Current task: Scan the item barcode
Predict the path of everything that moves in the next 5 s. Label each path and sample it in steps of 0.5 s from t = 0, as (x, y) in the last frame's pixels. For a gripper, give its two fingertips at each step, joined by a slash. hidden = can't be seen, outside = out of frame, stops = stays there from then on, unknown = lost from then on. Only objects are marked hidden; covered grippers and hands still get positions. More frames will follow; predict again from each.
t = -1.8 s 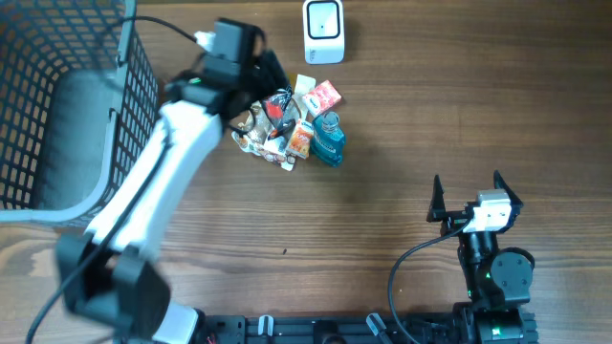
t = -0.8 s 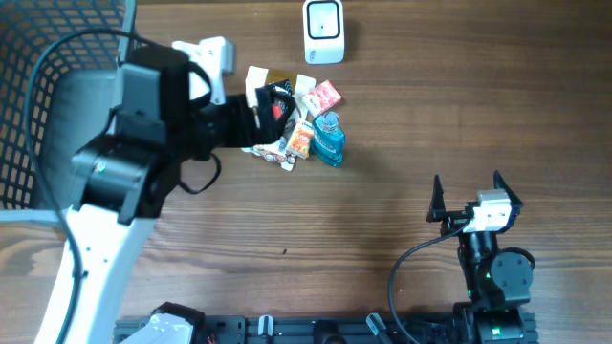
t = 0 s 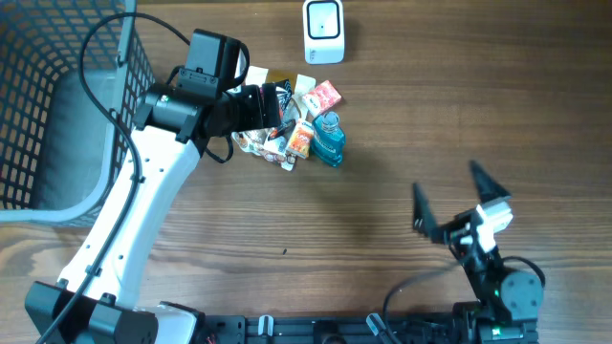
robot's left gripper: (225, 112)/(275, 106) (221, 107)/(271, 99) (193, 108)/(241, 93) stops
robot's right gripper: (414, 184)/(466, 162) (404, 205)/(450, 154) (363, 139)/(383, 117) (319, 142)/(365, 142) (321, 145)/(358, 157) (310, 136)/(347, 138) (314, 120)/(346, 121) (318, 120)/(346, 126) (322, 118)/(348, 122) (302, 124)/(350, 122) (327, 128)/(373, 112)

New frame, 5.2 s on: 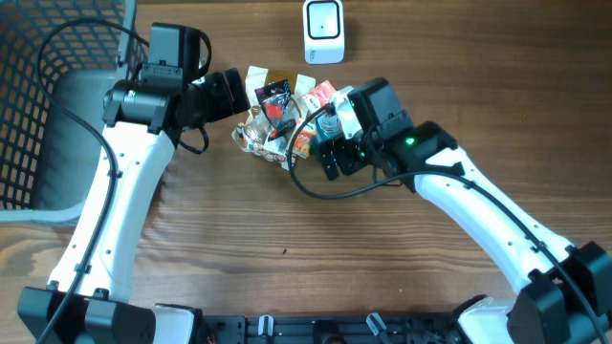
blue mouthwash bottle: (328, 140) (328, 140) (328, 140) (339, 126) (349, 112) (353, 94) (338, 65) (314, 23) (327, 8) (325, 9) (416, 16)
robot's right gripper: (318, 155)/(358, 132) (308, 147)/(343, 128) (313, 135)/(340, 127) (318, 132)/(334, 127) (327, 121)/(344, 118) (351, 81)/(367, 86) (338, 17)/(354, 21) outside outside outside outside

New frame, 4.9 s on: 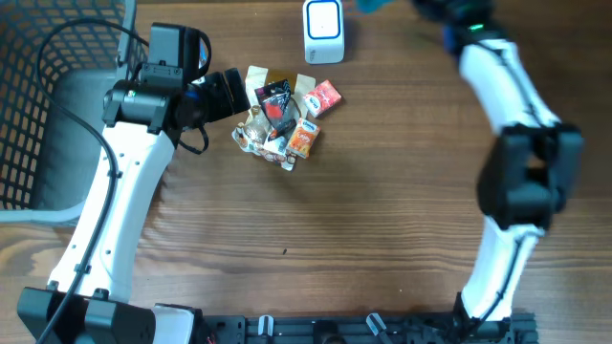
blue mouthwash bottle: (374, 2) (585, 71) hidden (610, 148) stops
orange tissue pack: (303, 139) (303, 139) (303, 139) (303, 139) (303, 139) (303, 139) (303, 140) (324, 142) hidden hidden hidden
robot's right gripper: outside outside outside outside outside (360, 53)/(383, 62) (297, 124)/(312, 129) (331, 134)/(347, 138) (321, 121)/(348, 124) (331, 132)/(348, 137) (322, 145)/(342, 148)

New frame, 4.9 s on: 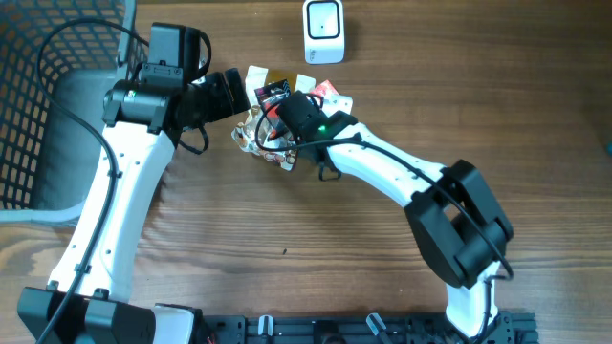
orange tissue pack: hidden hidden hidden (299, 161) (307, 162) (315, 162) (317, 163) (317, 165) (332, 99) hidden hidden
robot's right gripper: (320, 142)/(339, 145) (336, 150)/(342, 151) (334, 125)/(334, 125) (308, 161)/(309, 161) (335, 135)/(356, 139) (305, 142)/(333, 133) (316, 160)/(331, 155) (325, 164)/(327, 164) (341, 97)/(343, 98) outside (323, 15)/(325, 14)

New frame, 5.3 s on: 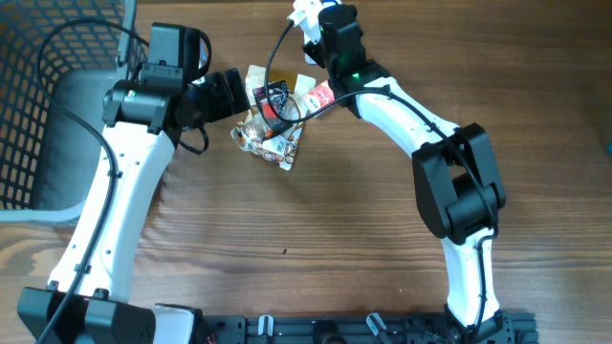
robot's right gripper: (321, 17)/(323, 16) (340, 12)/(341, 11) (360, 5)/(362, 4) (565, 87)/(567, 89) (579, 90)/outside (529, 128)/(534, 131) (560, 158)/(561, 159) (583, 158)/(584, 158) (568, 117)/(572, 120) (364, 64)/(397, 74) (322, 68)/(347, 71)

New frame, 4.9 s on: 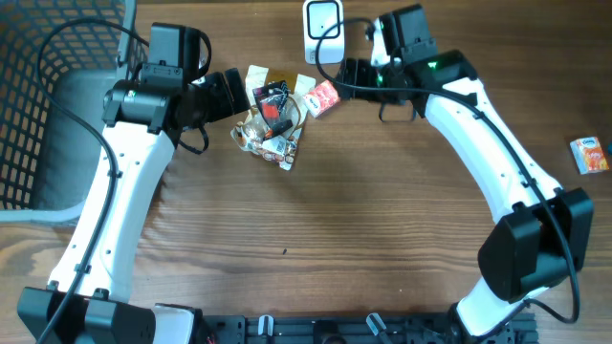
pink tissue pack: (322, 97) (323, 101) (334, 114) (328, 105) hidden (353, 141) (349, 141) (347, 141) (346, 141) (341, 148) (336, 157)
robot's right gripper: (335, 82)/(369, 86) (309, 86)/(320, 88) (351, 122)/(359, 123) (313, 74)/(332, 77) (329, 114)/(343, 110) (343, 138)/(358, 135) (362, 137)/(362, 137) (355, 129)/(374, 126) (366, 137)/(367, 137) (319, 137)/(320, 137) (380, 154)/(397, 158)

